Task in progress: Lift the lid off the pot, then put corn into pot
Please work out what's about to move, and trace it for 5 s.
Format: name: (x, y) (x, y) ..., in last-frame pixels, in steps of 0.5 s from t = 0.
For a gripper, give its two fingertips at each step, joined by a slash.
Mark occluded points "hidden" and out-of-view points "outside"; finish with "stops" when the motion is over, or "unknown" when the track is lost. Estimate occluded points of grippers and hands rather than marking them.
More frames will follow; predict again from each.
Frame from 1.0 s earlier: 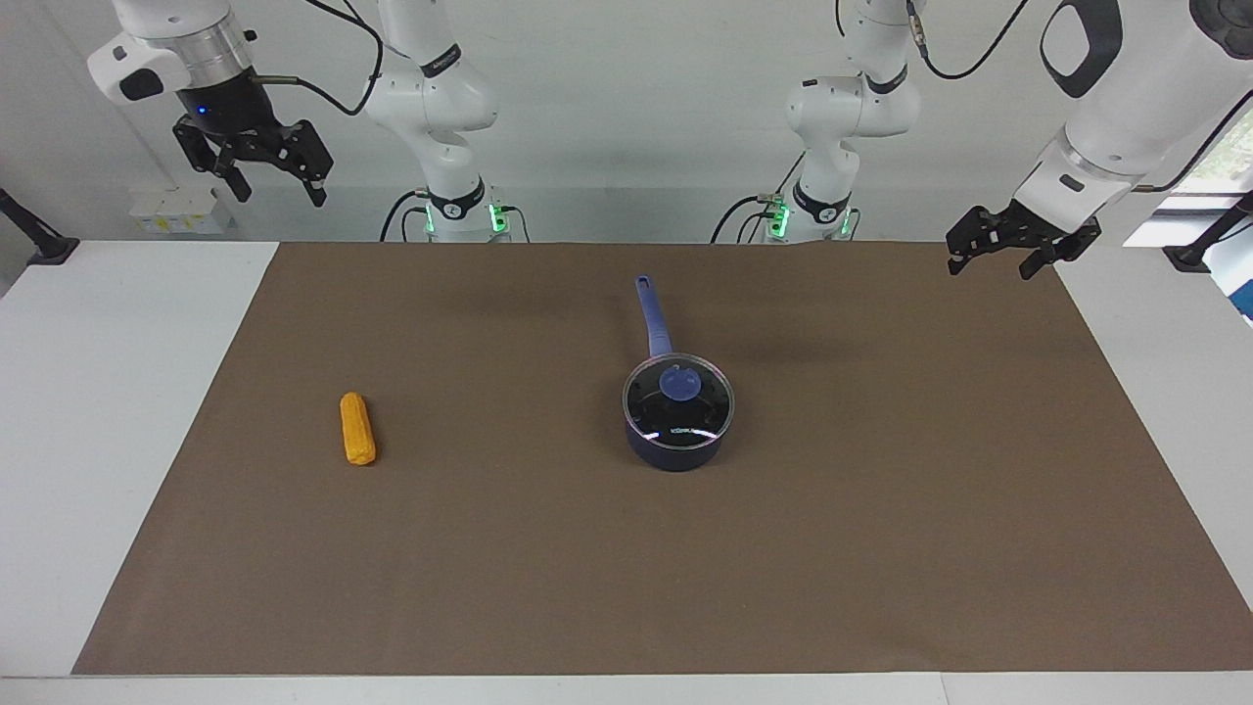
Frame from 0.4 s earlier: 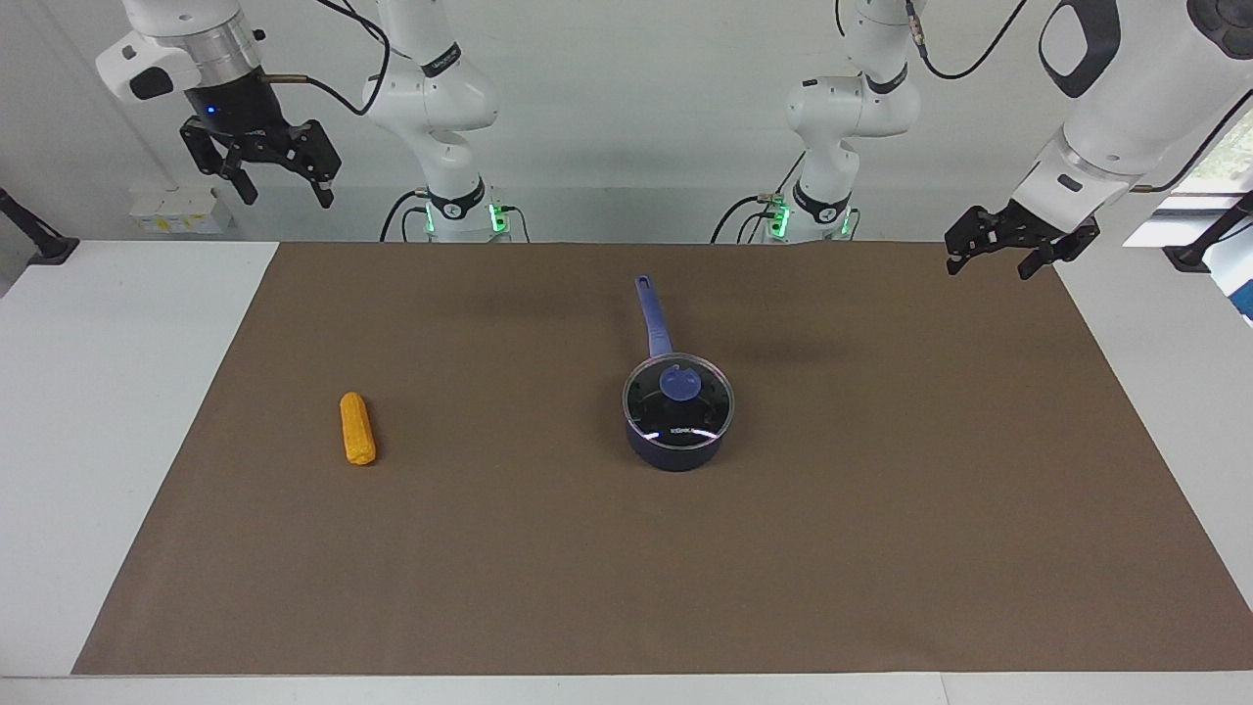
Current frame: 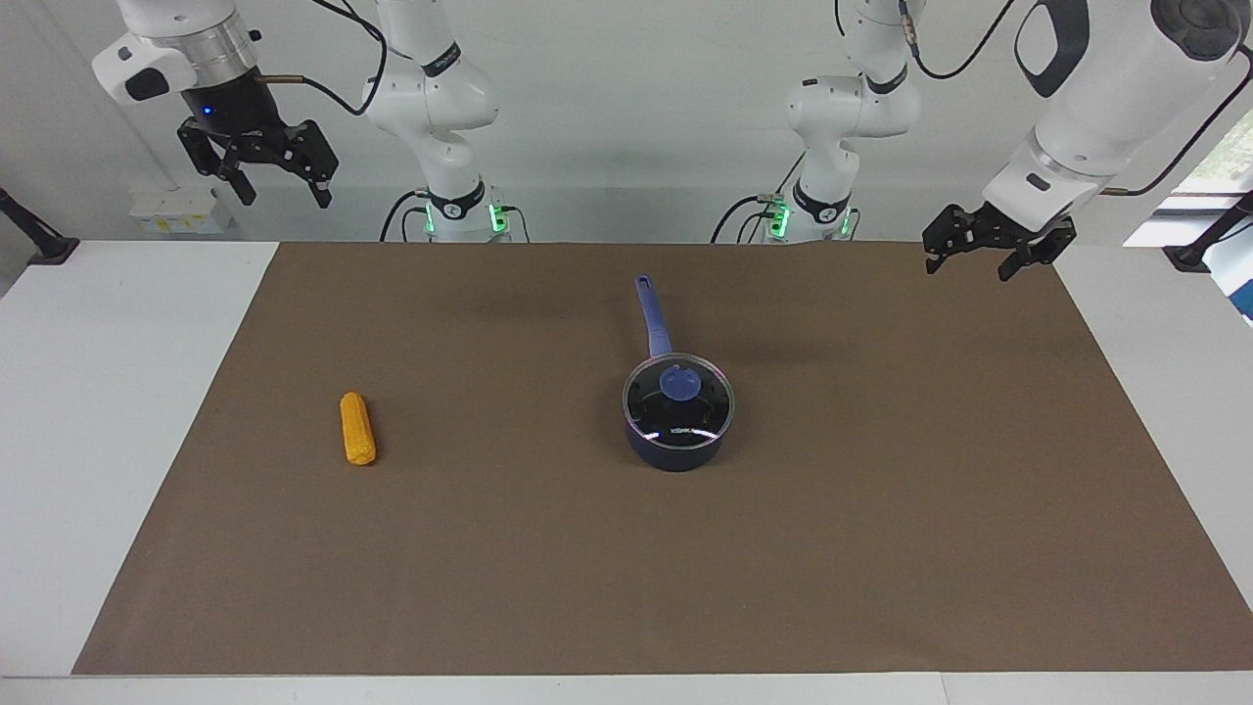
glass lid with blue knob: (677, 398) (677, 398) (677, 398) (677, 398) (677, 398) (677, 398) (677, 398) (703, 395) (764, 392) (872, 388) (947, 372)
yellow corn cob: (356, 429) (356, 429) (356, 429) (356, 429) (356, 429) (356, 429) (356, 429) (354, 430) (352, 430) (380, 415) (496, 386)
robot's left gripper: (933, 268)/(1001, 274) (853, 276)/(920, 283) (772, 307)/(836, 311) (697, 349)/(757, 350) (659, 373)/(717, 372) (649, 381)/(706, 381) (659, 388)/(698, 388) (665, 379)/(704, 378) (742, 371)/(785, 368) (871, 371)/(915, 369) (942, 355)/(983, 356)
robot's right gripper: (252, 199)/(322, 203) (248, 199)/(319, 203) (252, 199)/(323, 202) (266, 207)/(338, 208) (284, 306)/(353, 300) (311, 428)/(373, 413) (330, 462)/(383, 437) (326, 455)/(378, 431) (345, 449)/(365, 439) (366, 427)/(389, 419) (488, 395)/(512, 391)

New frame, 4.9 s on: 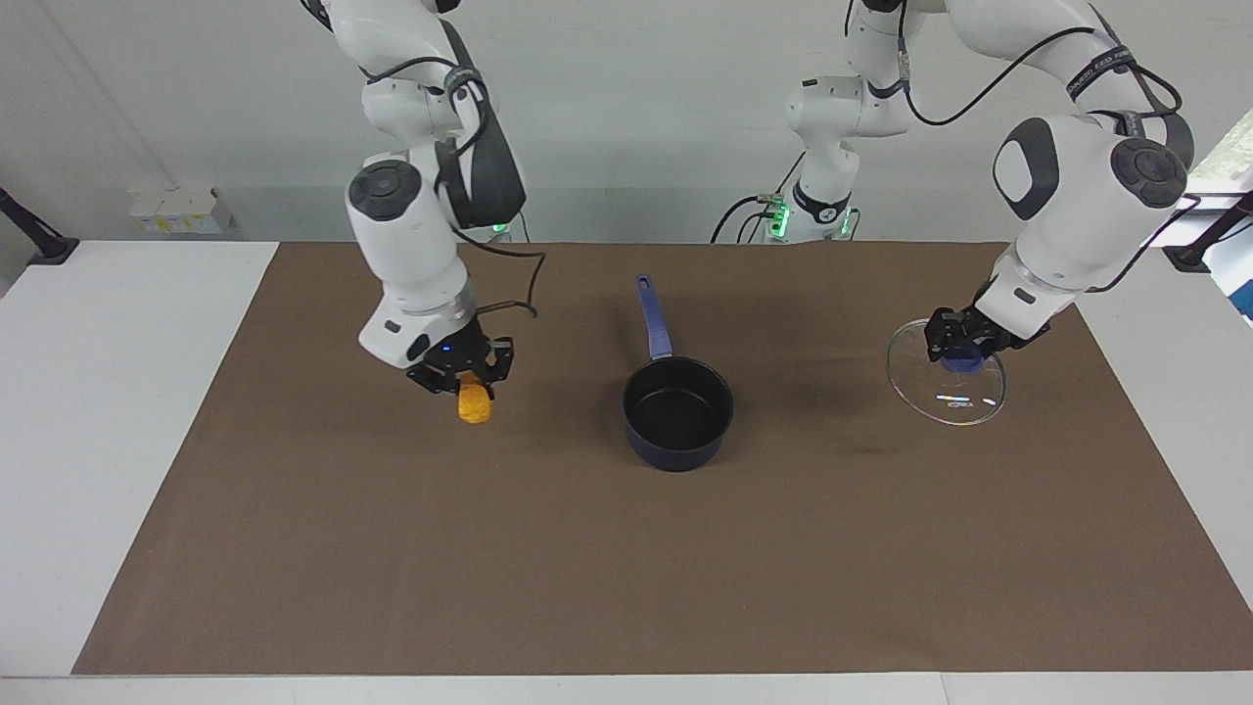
glass lid with blue knob: (946, 372) (955, 370) (927, 385) (916, 390) stops
yellow corn cob: (472, 390) (611, 371) (674, 395) (680, 410) (677, 421) stops
robot's left gripper: (934, 357)/(976, 357) (944, 358)/(982, 358) (916, 374)/(951, 374) (907, 376)/(956, 378) (916, 373)/(971, 374) (914, 344)/(973, 344) (931, 296)/(994, 298) (942, 255)/(1008, 258) stops
robot's right gripper: (461, 401)/(485, 396) (605, 379)/(628, 376) (668, 406)/(689, 404) (671, 418)/(692, 416) (655, 422)/(702, 417) (575, 381)/(638, 381) (424, 291)/(495, 292) (306, 211)/(381, 218) (279, 187)/(350, 196) (275, 190)/(347, 198) (263, 192)/(333, 200)

